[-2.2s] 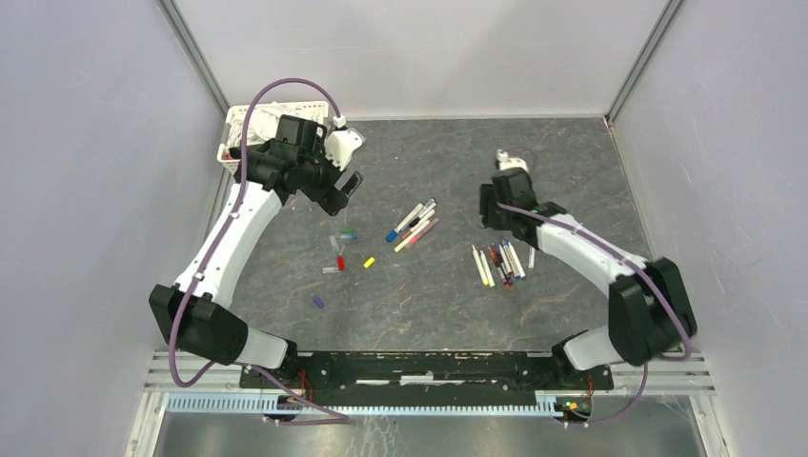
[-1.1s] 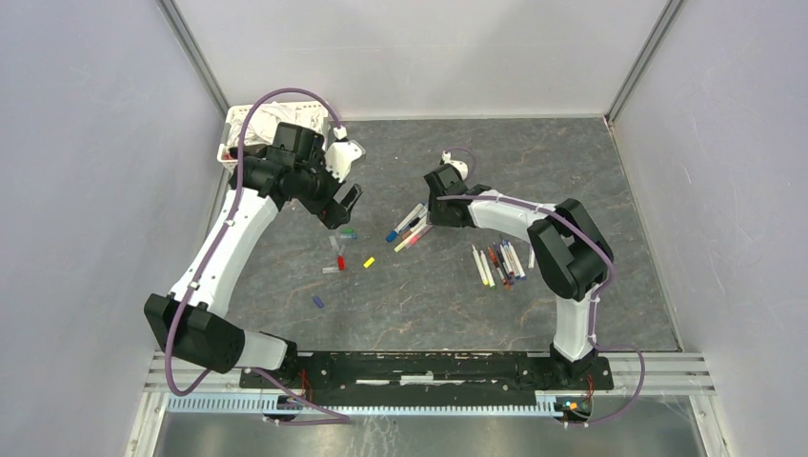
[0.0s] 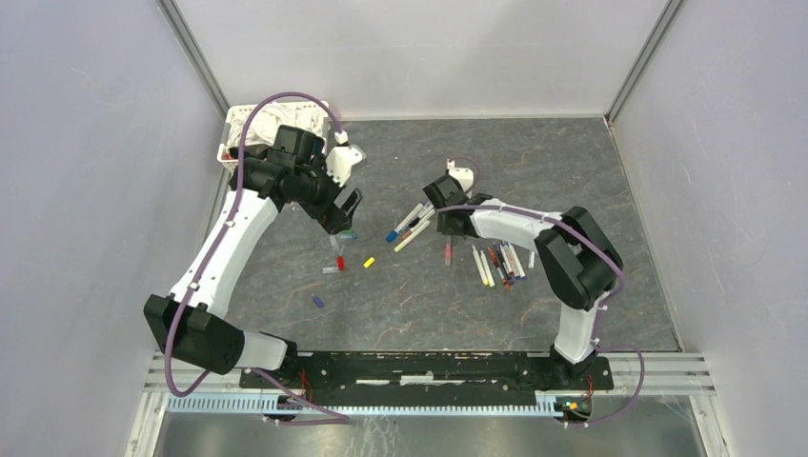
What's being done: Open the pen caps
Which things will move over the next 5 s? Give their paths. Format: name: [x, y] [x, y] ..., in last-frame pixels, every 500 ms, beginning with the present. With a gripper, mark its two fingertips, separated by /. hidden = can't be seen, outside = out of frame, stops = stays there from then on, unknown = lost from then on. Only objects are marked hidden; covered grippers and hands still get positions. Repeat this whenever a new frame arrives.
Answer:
pink pen: [448, 247] [406, 221] [388, 221] [382, 217] [374, 225] hidden hidden hidden hidden [437, 295] [450, 279]
translucent pink cap: [448, 259] [406, 235] [386, 234] [378, 228] [364, 235] hidden hidden hidden hidden hidden hidden
robot's left gripper: [327, 200]/[350, 225] [355, 215]/[374, 236] [375, 227]/[387, 247] [380, 233]/[380, 233] [354, 249]/[354, 249] [340, 264]/[340, 264] [342, 264]/[342, 264] [346, 255]/[340, 277] [350, 267]/[349, 270] [342, 253]/[341, 256] [337, 249]/[337, 252]
robot's right gripper: [450, 226]/[450, 226] [408, 192]/[408, 192] [385, 189]/[385, 189] [392, 195]/[392, 195] [409, 187]/[426, 185] [366, 254]/[377, 248] [352, 274]/[358, 270] [360, 274]/[360, 274] [365, 272]/[365, 272] [409, 281]/[409, 281] [450, 276]/[450, 276]

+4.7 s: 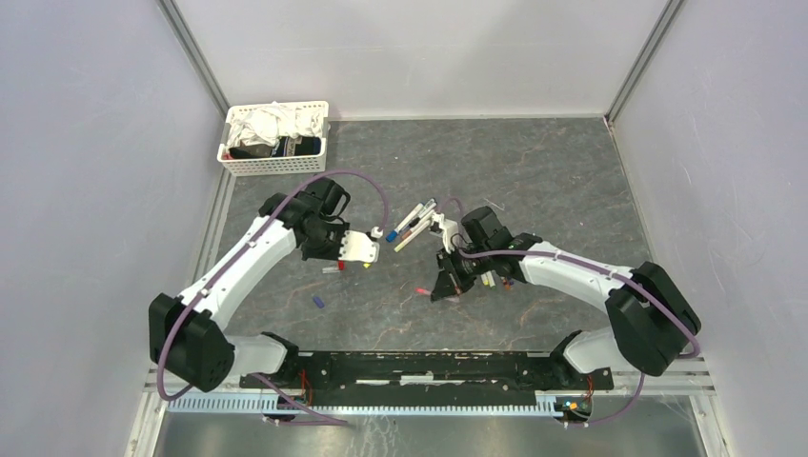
pink pen: [437, 295] [462, 264] [468, 266] [472, 268] [472, 268] [472, 268] [472, 268] [472, 268] [472, 268] hidden hidden
white marker with pale yellow ends: [412, 236] [412, 236] [412, 236] [412, 236] [412, 236] [412, 236] [425, 244] [445, 246] [418, 214] [397, 206] [394, 205]
pale yellow cap: [399, 247] [399, 247] [399, 247] [399, 247] [399, 247] [399, 247] [420, 256] [445, 260] [415, 237] hidden hidden
robot's left gripper: [325, 250]/[324, 253] [343, 255]/[343, 258] [348, 246]/[351, 259] [346, 192]/[356, 216] [313, 179]/[335, 210] [314, 188]/[336, 218] [317, 192]/[338, 223] [326, 189]/[347, 219] [359, 206]/[374, 233] [384, 218]/[396, 244] [389, 232]/[390, 234]
robot's right gripper: [433, 297]/[433, 297] [459, 264]/[459, 264] [466, 263]/[471, 262] [471, 261]/[478, 260] [424, 220]/[438, 220] [412, 228]/[426, 229] [426, 231]/[431, 231] [454, 235]/[454, 235] [423, 195]/[423, 195] [395, 195]/[395, 195] [395, 195]/[395, 195]

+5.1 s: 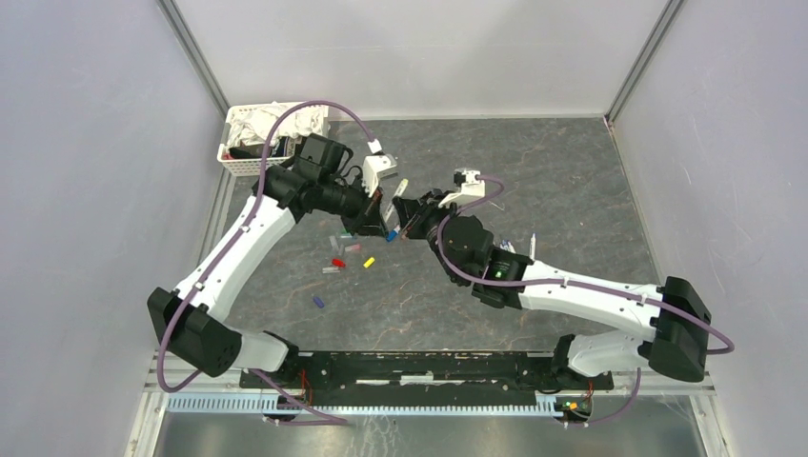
white marker with pale yellow ends: [394, 205] hidden hidden hidden hidden [401, 280] [404, 279] [407, 280] [410, 279] [424, 270] [456, 256]
robot's left gripper: [387, 232]/[387, 232] [349, 258]/[349, 259] [342, 263]/[341, 263] [346, 261]/[346, 261] [356, 251]/[350, 274] [368, 266]/[363, 289] [372, 268]/[367, 289] [376, 275]/[375, 279] [377, 281]/[377, 283] [344, 261]/[343, 264] [326, 263]/[326, 265]
robot's right gripper: [396, 197]/[398, 197] [410, 181]/[429, 178] [373, 252]/[385, 245] [358, 271]/[366, 267] [362, 271]/[363, 271] [380, 278]/[380, 278] [385, 281]/[385, 280] [387, 283]/[388, 283] [389, 285]/[390, 285] [406, 272]/[407, 271] [446, 260]/[447, 259]

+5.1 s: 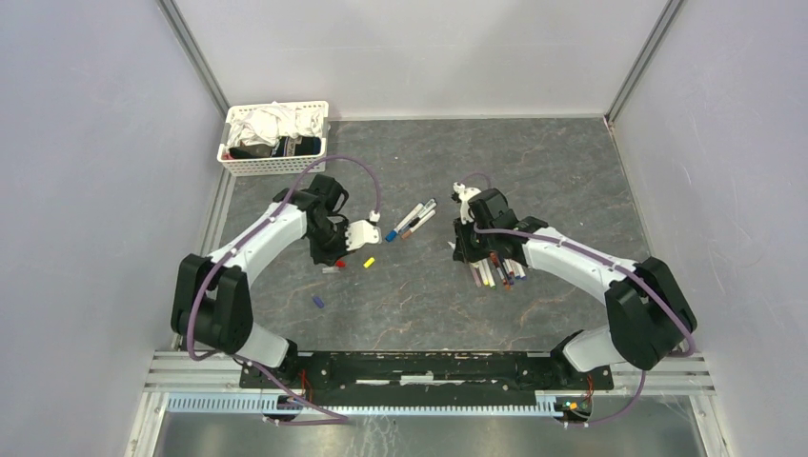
white marker with pale yellow ends: [465, 252] [462, 257] [462, 265] stops
white marker with orange-brown ends: [418, 225] [418, 225] [418, 225] [418, 225] [418, 225] [419, 225] [423, 226] [426, 228] [434, 231] stops
orange-brown cap: [405, 235] [405, 235] [405, 235] [405, 235] [406, 235] [408, 235] [416, 237] [422, 240] [432, 243] stops
robot's left gripper: [333, 261]/[333, 263] [340, 253]/[342, 260] [340, 237]/[344, 246] [319, 184]/[339, 211] [285, 170]/[313, 191] [280, 161]/[310, 182] [291, 167]/[319, 188] [297, 173]/[323, 193] [309, 181]/[332, 200] [342, 211]/[359, 232] [342, 208]/[360, 227]
robot's right gripper: [456, 256]/[457, 256] [456, 261]/[458, 260] [457, 263]/[461, 262] [441, 233]/[450, 231] [412, 219]/[420, 219] [416, 218]/[424, 218] [423, 224]/[433, 223] [422, 223]/[432, 221] [431, 230]/[437, 229] [439, 239]/[440, 239] [439, 239]/[440, 239]

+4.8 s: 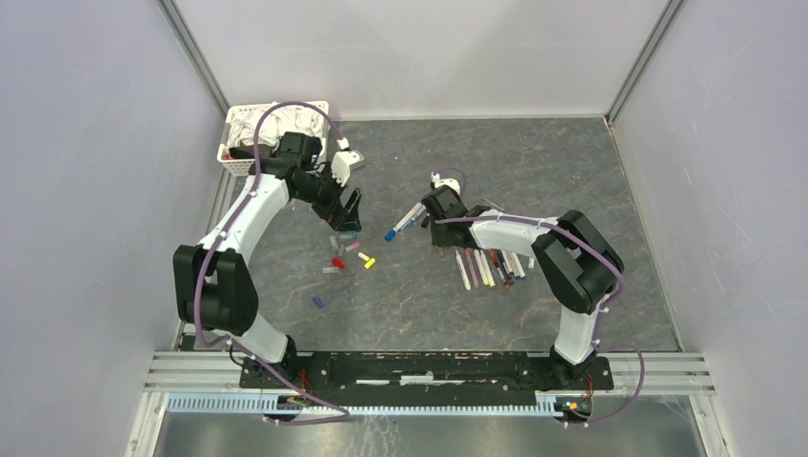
white marker with orange-brown ends: [441, 232] [427, 219] [405, 211] [379, 203] [371, 208] [367, 215] hidden hidden hidden hidden hidden
orange-brown cap: [441, 246] [430, 236] [420, 235] hidden hidden [359, 232] hidden hidden hidden hidden hidden
robot's left gripper: [343, 209]/[360, 228] [340, 209]/[359, 229] [360, 216]/[374, 235] [374, 227]/[382, 240] [379, 232]/[379, 232] [345, 248]/[345, 248] [339, 262]/[339, 262] [339, 265]/[339, 265] [337, 262]/[337, 262] [340, 258]/[335, 274] [346, 262]/[346, 263]
robot's right gripper: [439, 239]/[439, 239] [439, 231]/[440, 231] [398, 221]/[399, 221] [377, 210]/[377, 210] [375, 210]/[376, 210] [392, 199]/[409, 198] [377, 238]/[391, 235] [366, 252]/[375, 250] [357, 275]/[363, 274] [357, 278]/[357, 278] [367, 277]/[367, 277]

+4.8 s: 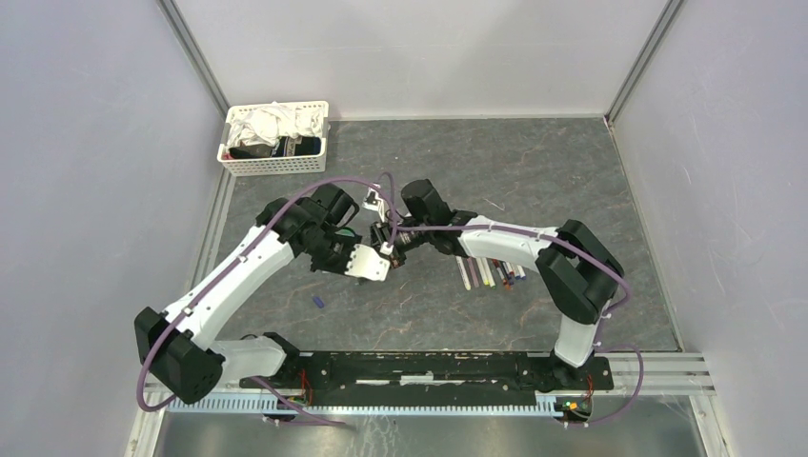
white marker with orange-brown ends: hidden [417, 280] [431, 270] [445, 266] stops
robot's left gripper: [342, 265]/[341, 265] [359, 253]/[358, 253] [325, 248]/[325, 248] [345, 260]/[345, 261] [348, 246]/[350, 257] [337, 181]/[350, 215] [278, 152]/[306, 179] [290, 157]/[317, 185] [297, 168]/[322, 195] [300, 173]/[324, 201] [315, 183]/[337, 208]
robot's right gripper: [362, 280]/[362, 279] [384, 274]/[385, 273] [430, 286]/[431, 285] [445, 272]/[446, 272] [444, 273]/[453, 271] [429, 210]/[441, 209] [431, 210]/[440, 210] [432, 209]/[438, 209] [432, 202]/[438, 203] [435, 204]/[439, 204] [443, 212]/[443, 212]

